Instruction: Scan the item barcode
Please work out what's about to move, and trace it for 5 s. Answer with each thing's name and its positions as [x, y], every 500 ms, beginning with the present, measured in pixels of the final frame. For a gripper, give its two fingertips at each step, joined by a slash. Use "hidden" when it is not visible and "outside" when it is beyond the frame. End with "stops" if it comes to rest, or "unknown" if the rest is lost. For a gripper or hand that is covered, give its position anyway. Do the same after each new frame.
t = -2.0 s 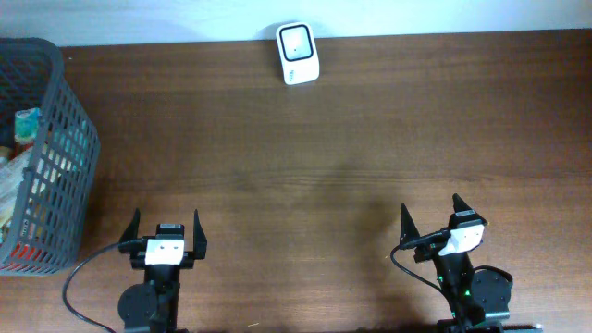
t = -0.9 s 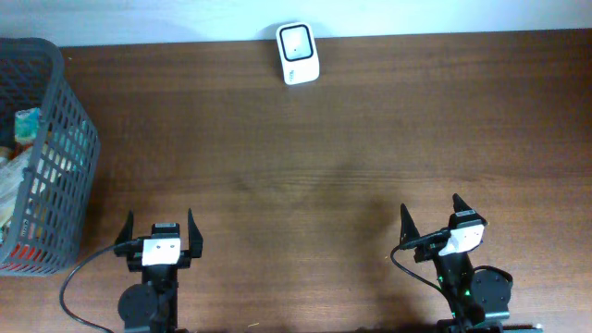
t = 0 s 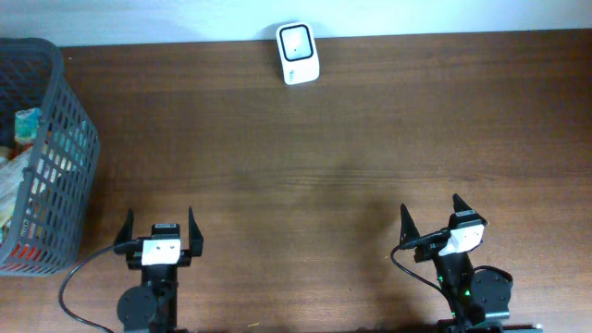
pale yellow snack bag: [20, 183] [20, 183] hidden hidden [20, 183] [20, 183] [20, 183] [20, 179] [7, 159] [142, 109] [282, 131]
robot's left gripper: [133, 211]/[187, 210] [114, 176]/[176, 179] [131, 88]/[187, 96] [89, 72]/[145, 60] outside outside outside/[7, 189] outside/[2, 194] outside [12, 49]/[12, 49] [299, 105]/[299, 105]

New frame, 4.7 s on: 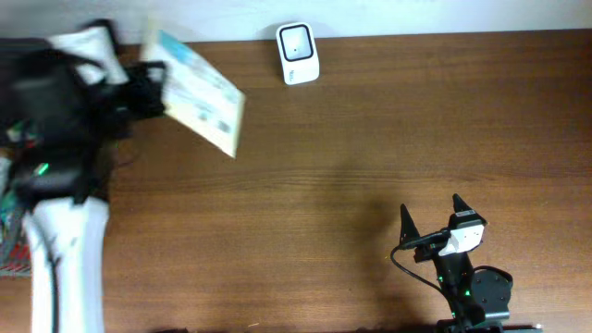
pale yellow snack bag: [196, 89] [339, 159] [363, 176] [356, 179] stops
small teal tissue pack: [8, 205] [8, 205] [8, 205] [8, 205] hidden hidden hidden [228, 140] [269, 158] [270, 174] [270, 174]
robot's left gripper: [156, 65]/[156, 65] [353, 135]/[353, 135] [262, 115]/[300, 106] outside outside/[21, 177] [17, 217]/[23, 212] outside [230, 147]/[234, 146] [262, 159]/[296, 164] [101, 53]/[161, 44] outside

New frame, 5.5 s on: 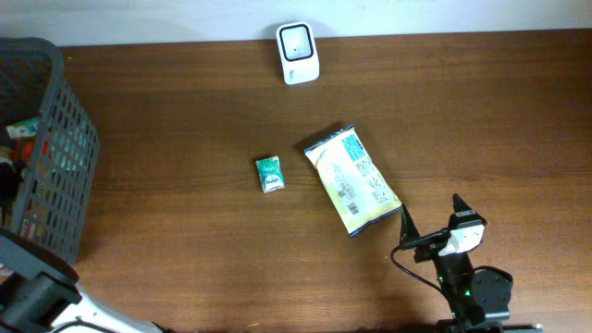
orange spaghetti packet: [26, 202] [17, 184] [9, 162] [2, 139] [93, 115] [185, 155] [240, 179] stops
robot's left gripper: outside/[35, 183] [20, 209]/[46, 200] [32, 183]/[37, 180] outside [208, 114]/[216, 114] [245, 174]/[252, 173] [214, 159]/[256, 150] outside/[15, 49] outside/[17, 156] outside/[35, 198] outside/[27, 207]

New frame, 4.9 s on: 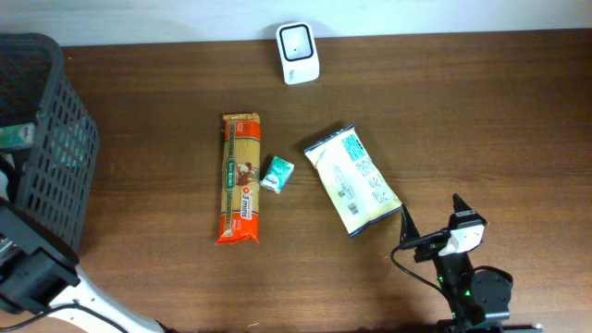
white tube with tan cap: [3, 194] hidden hidden hidden [81, 78] [189, 155] [227, 190] [221, 194] stops
robot's left gripper: outside/[30, 209] outside/[13, 199] outside outside [92, 63]/[93, 63] [191, 174]/[192, 174] [224, 191]/[229, 190] [204, 114]/[252, 111] outside/[40, 31] outside [42, 152]/[73, 138]

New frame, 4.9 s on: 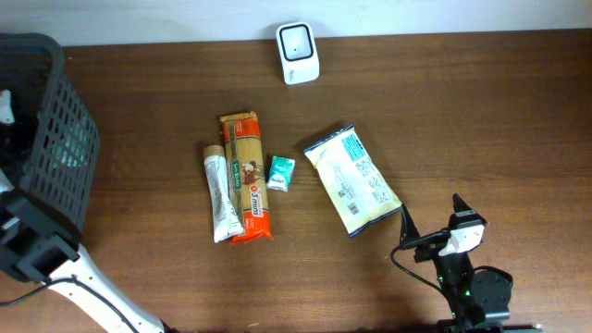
mint green soft pouch: [67, 145] [65, 142] [100, 75] [240, 123] [273, 155] stops
robot's left gripper: [30, 151]/[64, 134] [69, 149]/[70, 149] outside [256, 134]/[258, 134] [260, 158]/[292, 164] outside/[51, 9] outside/[7, 98] outside/[34, 114] [12, 139]/[43, 128] [29, 141]/[29, 141] outside

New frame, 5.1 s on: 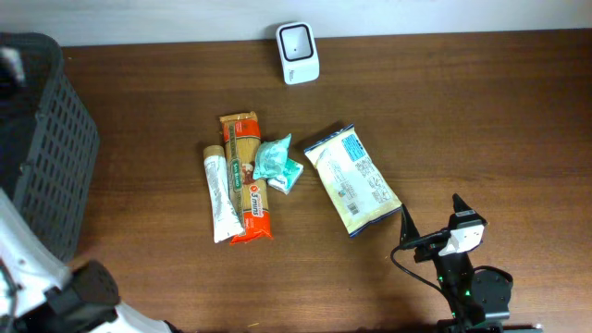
robot's left gripper: [14, 69]/[14, 69] [268, 133]/[268, 133] [300, 200]/[311, 208] [214, 128]/[246, 134] [125, 125]/[169, 119] [80, 123]/[137, 120] stops
robot's right gripper: [405, 206]/[452, 196] [405, 206]/[452, 196] [405, 206]/[452, 196] [405, 206]/[452, 196] [405, 206]/[452, 196] [405, 206]/[452, 196] [405, 206]/[452, 196] [404, 204]/[452, 191] [381, 169]/[421, 151] [373, 156]/[409, 146] [380, 171]/[409, 166]

